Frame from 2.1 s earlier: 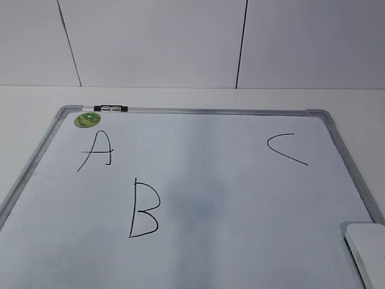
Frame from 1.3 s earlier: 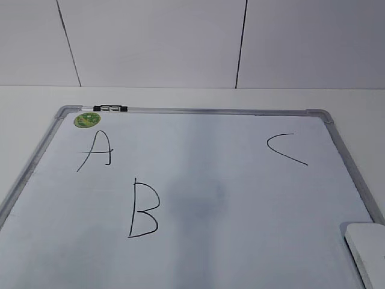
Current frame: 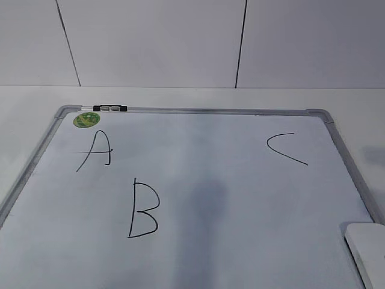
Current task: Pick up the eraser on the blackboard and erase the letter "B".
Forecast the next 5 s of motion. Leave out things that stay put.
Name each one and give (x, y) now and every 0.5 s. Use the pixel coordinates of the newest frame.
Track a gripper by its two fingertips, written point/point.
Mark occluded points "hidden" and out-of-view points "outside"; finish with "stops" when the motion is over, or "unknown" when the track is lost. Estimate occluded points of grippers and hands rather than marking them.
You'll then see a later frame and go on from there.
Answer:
robot's left gripper: outside (5, 141)/(19, 141) (16, 148)/(29, 149) (23, 157)/(36, 157) (25, 166)/(37, 166) (32, 167)/(34, 167) stops
robot's right gripper: outside outside outside outside outside outside outside outside outside (375, 273)/outside (368, 270)/outside

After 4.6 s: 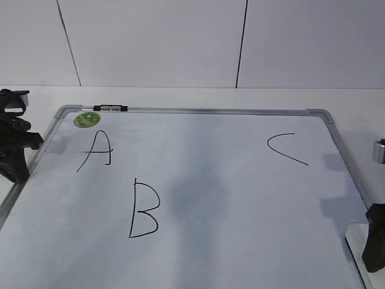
white board eraser: (378, 261) (378, 261) (378, 261) (378, 261) (378, 261) (379, 262) (376, 247) (298, 209) (244, 199) (200, 196) (152, 230)
robot's right gripper: (372, 272)/outside (366, 271)/outside (360, 276)/outside (359, 277)/outside (364, 276)/outside (364, 277)/outside (365, 260)/outside (284, 203)/(321, 198) (199, 191)/(232, 182) (177, 195)/(207, 181) (117, 236)/(152, 214)

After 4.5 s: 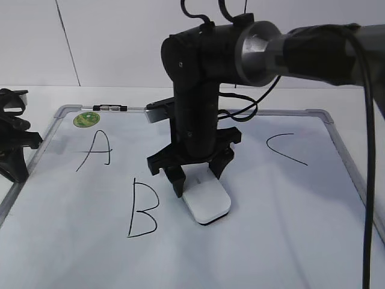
white board eraser: (202, 195) (154, 229) (131, 233) (162, 201) (179, 181) (131, 220) (120, 230) (176, 178) (186, 169) (201, 138) (265, 143)
robot's right gripper: (179, 195)/(208, 181) (120, 234)/(154, 213) (106, 233)/(140, 209) (152, 187)/(182, 175) (165, 177)/(194, 168) (94, 238)/(129, 216) (93, 235)/(128, 216) (158, 179)/(187, 172) (161, 164)/(192, 157) (171, 130)/(203, 124) (235, 133)/(269, 129)

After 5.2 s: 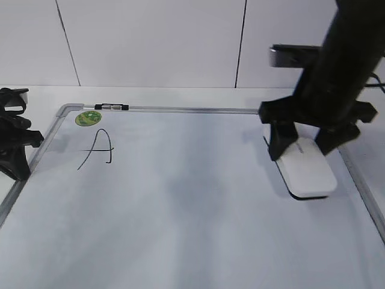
white board eraser: (302, 166) (355, 168) (351, 176) (347, 183) stops
robot's left gripper: (34, 164)/(35, 164) (34, 164)/(35, 164) (34, 164)/(35, 164) (34, 165)/(35, 164) (34, 165)/(35, 165) (34, 165)/(35, 165) (34, 165)/(35, 165) (34, 165)/(35, 165) (34, 165)/(35, 165) (28, 165)/(37, 165) (16, 141)/(31, 142)
robot's right gripper: (272, 153)/(308, 151) (333, 163)/(370, 163) (329, 171)/(363, 170) (325, 179)/(358, 179) (324, 179)/(357, 178) (327, 179)/(360, 178) (327, 179)/(360, 178) (325, 180)/(362, 179) (333, 162)/(371, 160) (329, 143)/(361, 143) (336, 120)/(361, 122)

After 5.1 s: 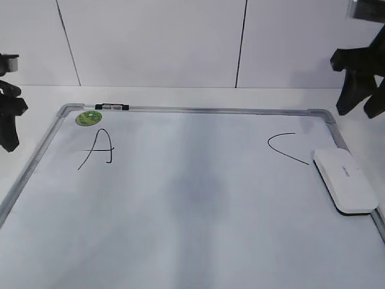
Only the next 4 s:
robot's left gripper: (13, 136)/(28, 137) outside outside outside stops
robot's right gripper: (341, 114)/(366, 116) outside outside stops

